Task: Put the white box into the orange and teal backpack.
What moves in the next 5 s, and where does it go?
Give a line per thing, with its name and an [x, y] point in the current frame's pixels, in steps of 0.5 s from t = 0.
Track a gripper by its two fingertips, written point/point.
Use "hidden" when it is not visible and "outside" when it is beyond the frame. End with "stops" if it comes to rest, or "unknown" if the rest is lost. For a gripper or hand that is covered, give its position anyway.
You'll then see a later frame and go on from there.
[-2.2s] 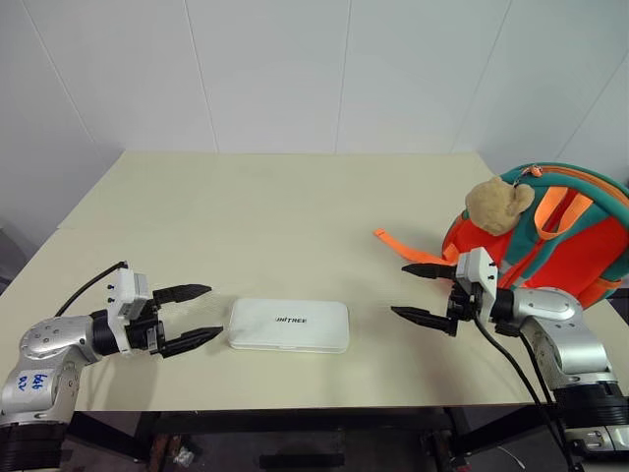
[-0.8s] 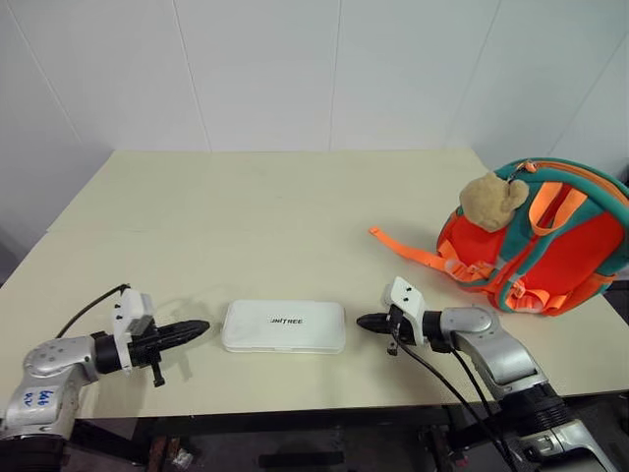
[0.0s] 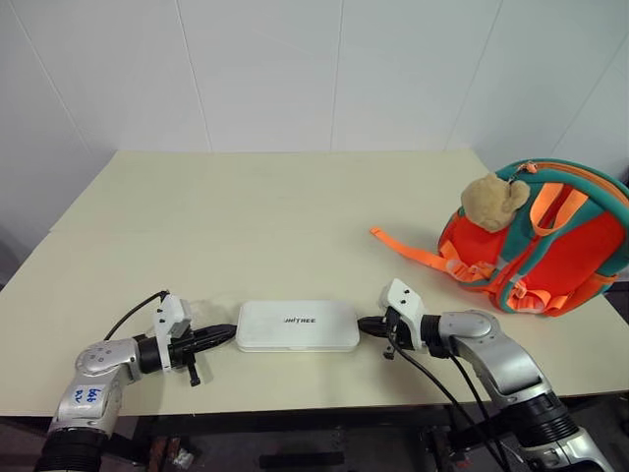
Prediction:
white box: [298, 325] [304, 326] [304, 326] [304, 326] [308, 326] [310, 326] [313, 325] [317, 322] [321, 324] [315, 322] [300, 309]
orange and teal backpack: [540, 236] [540, 236] [540, 236] [540, 236] [543, 238] [546, 240] [550, 242] [551, 243] stops
tan plush bear keychain: [491, 203] [491, 203] [491, 203] [492, 203] [495, 205] [499, 206] [502, 208] [503, 208] [503, 208] [505, 210] [508, 210]
left gripper: [238, 327]/[237, 331] [232, 328]/[234, 334] [211, 325]/[218, 336] [225, 326]/[235, 330] [250, 320]/[259, 315] [256, 319]/[267, 313] [263, 319]/[274, 311] [268, 315]/[278, 303] [275, 318]/[284, 309] [286, 323]/[296, 319] [282, 316]/[290, 312]
right gripper: [357, 322]/[357, 325] [372, 318]/[370, 325] [390, 310]/[382, 326] [384, 307]/[372, 322] [368, 320]/[360, 323] [362, 323]/[355, 325] [356, 326]/[350, 327] [355, 325]/[350, 324] [356, 323]/[352, 321] [351, 324]/[347, 322] [373, 313]/[362, 316]

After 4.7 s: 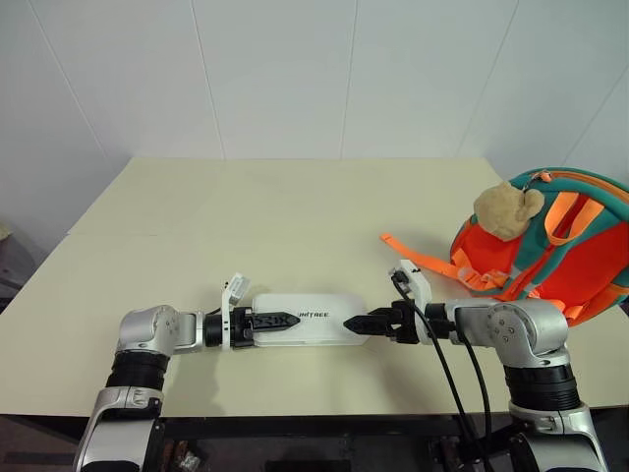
white box: [311, 320] [293, 301] [276, 283] [278, 280] [285, 284] [269, 289] [271, 283] [257, 279] [238, 277] [213, 275] [200, 251]
orange and teal backpack: [553, 245] [555, 244] [557, 243] [552, 241] [546, 239] [536, 237] [530, 235] [488, 235] [436, 236] [379, 242] [378, 264]
tan plush bear keychain: [506, 210] [510, 210] [513, 209] [507, 206] [499, 203] [482, 192] [473, 190] [427, 193] [371, 197] [314, 213] [328, 251]
left gripper: [291, 324]/[301, 320] [276, 311]/[284, 306] [261, 299]/[266, 293] [262, 298]/[267, 292] [267, 302]/[272, 297] [254, 307]/[258, 302] [255, 301]/[260, 297] [243, 297]/[248, 293] [226, 294]/[230, 290] [204, 291]/[208, 286] [193, 271]/[196, 266]
right gripper: [348, 325]/[343, 324] [390, 305]/[375, 311] [431, 285]/[408, 299] [498, 264]/[463, 273] [550, 243]/[507, 249] [527, 244]/[488, 251] [497, 236]/[465, 236] [444, 233]/[420, 231] [386, 234]/[369, 230] [339, 248]/[328, 246] [362, 291]/[353, 291]

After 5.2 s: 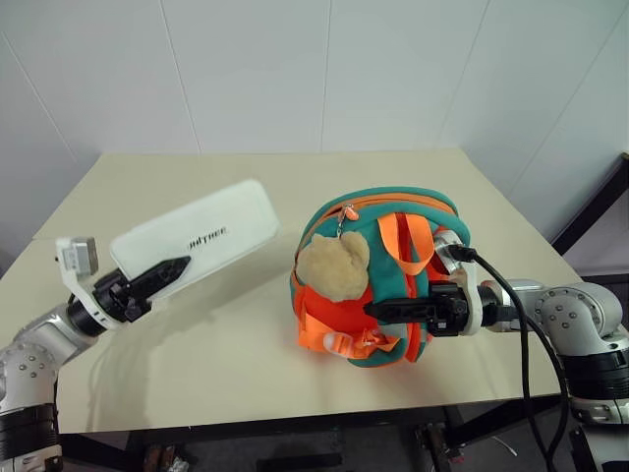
white box: [195, 242] [227, 219] [259, 230] [277, 252] [346, 246] hidden hidden hidden hidden hidden hidden
tan plush bear keychain: [333, 266] [335, 270] [337, 269] [338, 269] [332, 266] [333, 267] [328, 273] [322, 280] [320, 277] [321, 277] [325, 284]
left gripper: [189, 264]/[192, 258] [213, 247]/[217, 241] [241, 253]/[246, 251] [257, 259]/[259, 267] [324, 253]/[324, 262] [358, 258]/[356, 268] [346, 252]/[342, 275] [307, 237]/[302, 275] [280, 236]/[276, 271] [304, 250]/[303, 293] [318, 258]/[325, 303]
right gripper: [371, 308]/[363, 309] [371, 308]/[363, 309] [371, 310]/[363, 311] [370, 309]/[361, 310] [364, 307]/[354, 308] [361, 307]/[351, 308] [357, 309]/[347, 310] [352, 311]/[343, 312] stops

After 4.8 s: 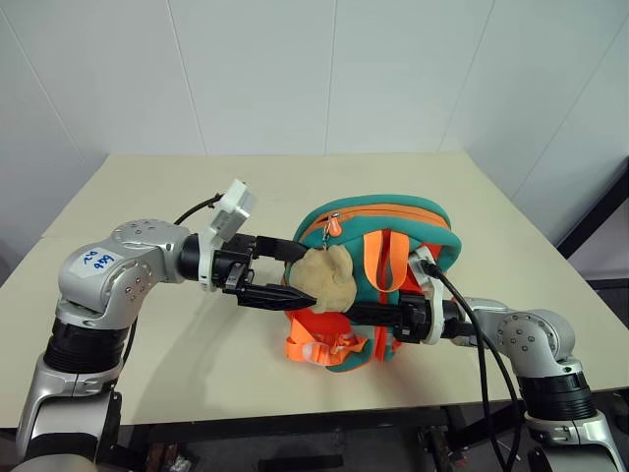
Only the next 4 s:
tan plush bear keychain: [322, 279] [328, 290] [306, 286] [267, 276] [242, 282] [253, 290] [263, 292] stops
left gripper: [313, 254]/[317, 301] [326, 264]/[336, 305] [304, 264]/[316, 296] [262, 254]/[273, 281] [234, 262]/[250, 286] [245, 268]/[267, 293] [248, 270]/[264, 303] [237, 274]/[248, 314] [212, 290]/[226, 333]
right gripper: [348, 310]/[338, 311] [348, 311]/[338, 312] [346, 311]/[337, 312] [344, 310]/[334, 311] [342, 310]/[332, 311] [341, 310]/[331, 311] [364, 300]/[347, 323] [412, 304]/[402, 343] [445, 289]/[438, 332]

